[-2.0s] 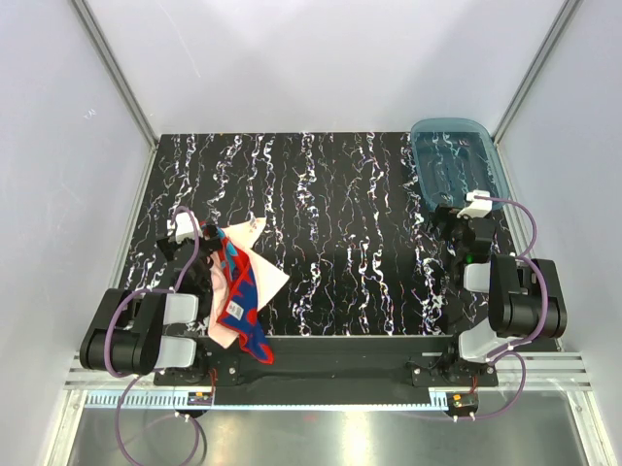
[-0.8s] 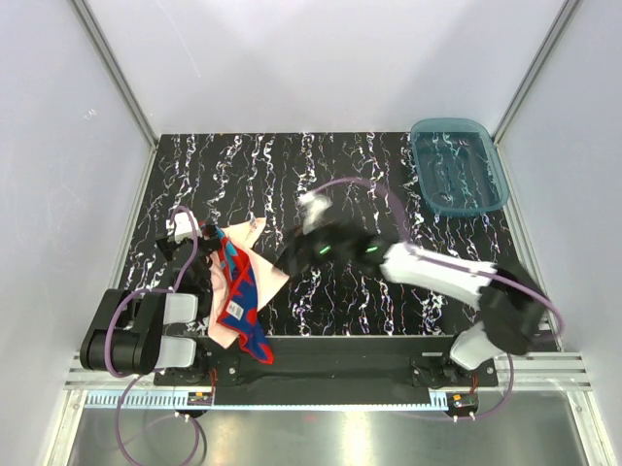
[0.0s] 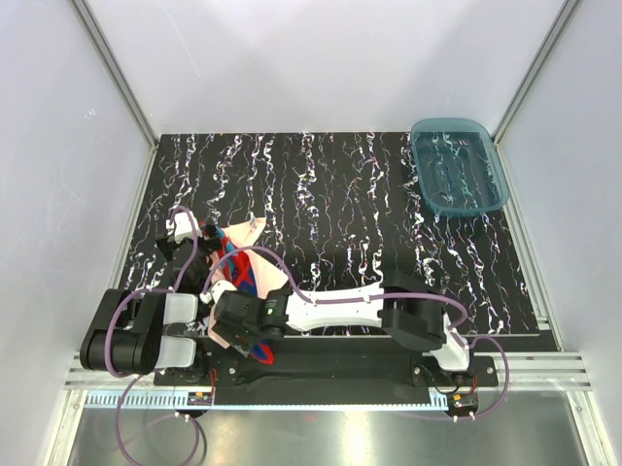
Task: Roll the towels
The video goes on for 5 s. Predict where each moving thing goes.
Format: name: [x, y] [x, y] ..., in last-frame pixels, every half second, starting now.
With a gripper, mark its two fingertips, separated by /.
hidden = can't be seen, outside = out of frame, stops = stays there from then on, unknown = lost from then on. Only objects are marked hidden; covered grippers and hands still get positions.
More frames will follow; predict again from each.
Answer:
red and blue patterned towel: [240, 295] [248, 290] [281, 264] [334, 218] [369, 220] [384, 221] [384, 225] [388, 244] [388, 244] [388, 244] [383, 243]
pale peach towel: [241, 275] [241, 275] [240, 275] [238, 274] [238, 273] [232, 241] [186, 180] [178, 174] stops
robot's left gripper: [173, 234]/[206, 226] [173, 235]/[205, 226] [172, 223]/[204, 214] [180, 220]/[209, 203] [200, 258]/[228, 244] [214, 211]/[214, 211] [176, 169]/[201, 151] [305, 192]/[329, 188] [327, 198]/[346, 195] [342, 204]/[348, 203] [336, 205]/[336, 205]
robot's right gripper: [240, 345]/[255, 324] [252, 320]/[252, 320] [334, 242]/[334, 242] [409, 204]/[409, 204] [409, 209]/[409, 209] [406, 211]/[406, 211] [407, 222]/[407, 222] [398, 250]/[432, 261] [390, 251]/[423, 261] [389, 251]/[422, 261] [357, 279]/[380, 280]

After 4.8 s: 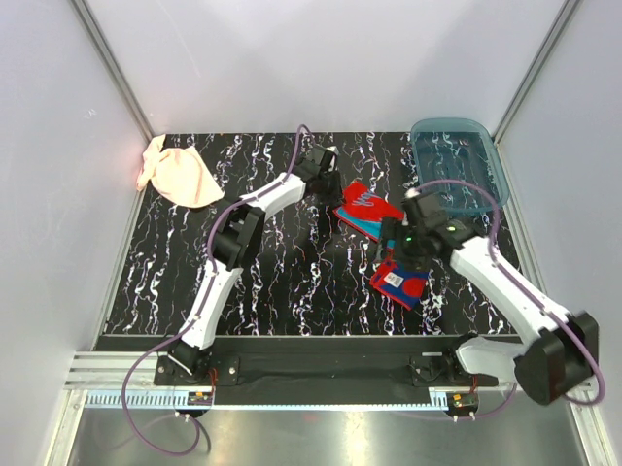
red and blue patterned towel: [388, 244] [375, 243] [374, 243] [372, 243] [369, 243] [349, 218] [327, 183] [344, 209] [349, 220] [351, 221] [339, 199]
robot's left gripper: [343, 203]/[343, 203] [323, 209]/[323, 209] [322, 211]/[322, 211] [321, 211]/[321, 211] [315, 215]/[315, 215] [301, 196]/[301, 196] [258, 165]/[258, 165] [231, 213]/[239, 210] [259, 228]/[278, 220] [265, 218]/[279, 209] [273, 209]/[273, 209]
robot's right gripper: [372, 262]/[401, 269] [368, 281]/[378, 281] [371, 287]/[380, 288] [375, 289]/[375, 289] [379, 296]/[380, 296] [373, 243]/[373, 243] [379, 140]/[379, 140] [395, 211]/[395, 211] [389, 227]/[389, 227] [389, 235]/[389, 235] [389, 236]/[389, 236]

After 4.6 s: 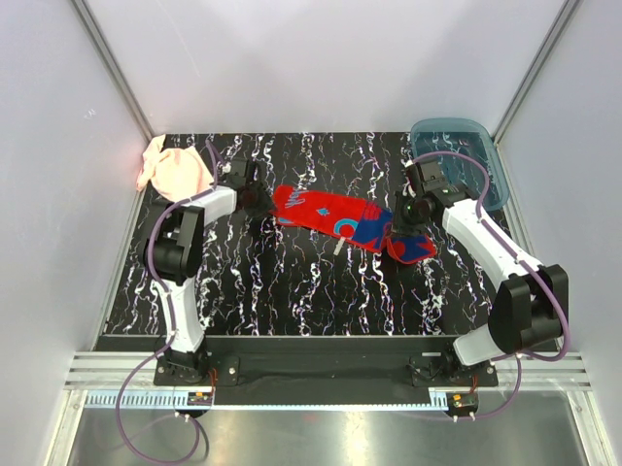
red and blue patterned towel: [351, 221] [335, 192] [320, 162] [305, 212] [309, 262] stops
robot's left gripper: [270, 214]/[276, 210] [273, 207]/[273, 207] [242, 121]/[242, 121] [221, 213]/[221, 213] [215, 281]/[241, 264] [221, 299]/[244, 277] [216, 310]/[239, 287] [223, 298]/[228, 293] [224, 295]/[225, 295] [222, 294]/[223, 293] [220, 286]/[221, 285]
robot's right gripper: [389, 235]/[389, 235] [390, 235]/[390, 235] [397, 153]/[397, 153] [395, 229]/[395, 229] [378, 270]/[404, 287] [371, 297]/[399, 312] [375, 288]/[403, 303] [377, 281]/[404, 297] [385, 294]/[404, 309] [392, 297]/[397, 301] [400, 291]/[400, 291]

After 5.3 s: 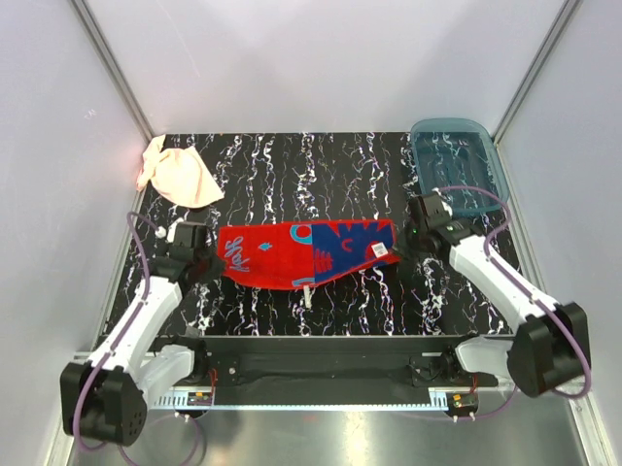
red and blue patterned towel: [305, 253] [310, 243] [309, 237] [308, 235] [307, 233] [307, 233] [307, 233] [307, 232] [305, 229] [294, 230] [294, 230]
robot's left gripper: [222, 269]/[223, 268] [228, 238]/[229, 237] [231, 230]/[232, 230] [226, 231]/[227, 230] [215, 237]/[235, 219] [197, 228]/[220, 206] [228, 263]/[248, 244] [244, 238]/[244, 238] [267, 186]/[267, 186] [260, 191]/[280, 180] [235, 191]/[261, 181]
robot's right gripper: [394, 252]/[394, 252] [391, 228]/[391, 228] [388, 217]/[388, 217] [387, 210]/[387, 210] [369, 195]/[395, 207] [377, 210]/[404, 221] [379, 234]/[402, 243] [387, 249]/[387, 249] [329, 289]/[331, 290] [261, 295]/[285, 299] [299, 314]/[331, 315]

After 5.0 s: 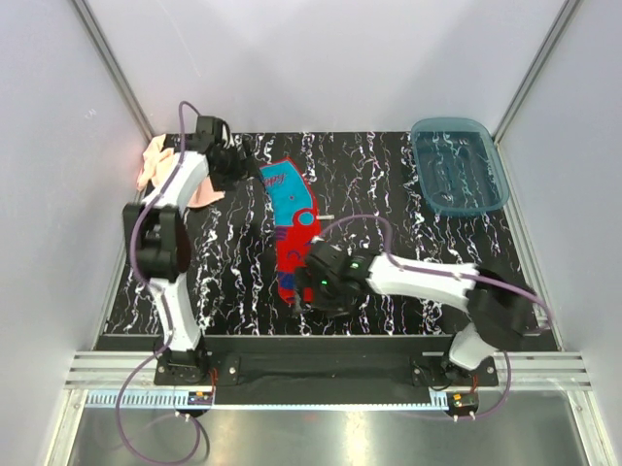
red and blue patterned towel: [294, 230] [294, 230] [294, 230] [298, 237] [299, 238] [300, 233] [302, 229] [306, 223] [310, 221] stops
robot's left gripper: [236, 189]/[262, 178] [250, 260]/[276, 253] [250, 261]/[276, 254] [250, 264]/[276, 257] [270, 283]/[292, 282] [293, 293]/[311, 295] [290, 277]/[309, 283] [305, 281]/[324, 288] [322, 269]/[340, 276] [328, 265]/[346, 275] [332, 260]/[347, 270]
robot's right gripper: [295, 314]/[326, 315] [316, 299]/[343, 306] [305, 289]/[317, 295] [326, 301]/[326, 301] [328, 308]/[328, 308] [316, 283]/[316, 283] [322, 272]/[322, 272] [333, 261]/[336, 262] [338, 253]/[361, 264] [344, 231]/[372, 245] [353, 275]/[371, 288]

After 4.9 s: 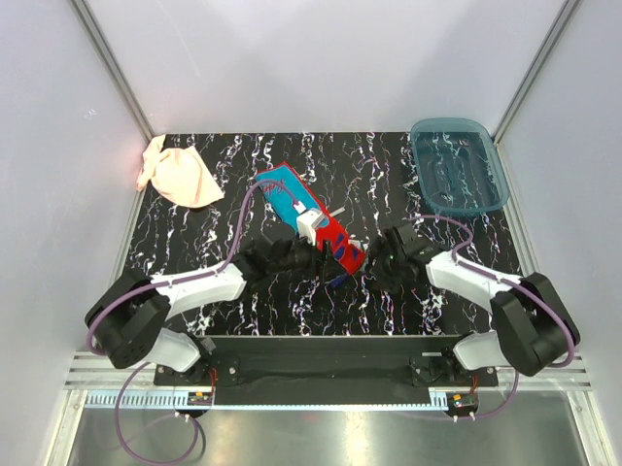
red and blue patterned towel: [311, 221] [310, 220] [311, 222] [319, 232] [320, 233] [320, 234] [322, 237] [323, 238] [322, 235] [320, 232] [319, 231]
robot's left gripper: [331, 261]/[346, 270] [333, 272]/[347, 279] [332, 266]/[346, 272] [333, 264]/[347, 272] [336, 281]/[358, 301] [334, 280]/[356, 301] [353, 291]/[358, 296] [356, 294]/[357, 294] [350, 286]/[350, 286] [345, 279]/[346, 279] [346, 278]/[346, 278]
robot's right gripper: [355, 273]/[373, 285] [341, 262]/[355, 274] [344, 268]/[344, 269] [358, 280]/[358, 280] [362, 279]/[362, 279] [363, 283]/[363, 283] [363, 285]/[363, 285] [359, 279]/[374, 290] [361, 262]/[381, 276] [357, 271]/[373, 282] [352, 265]/[366, 276]

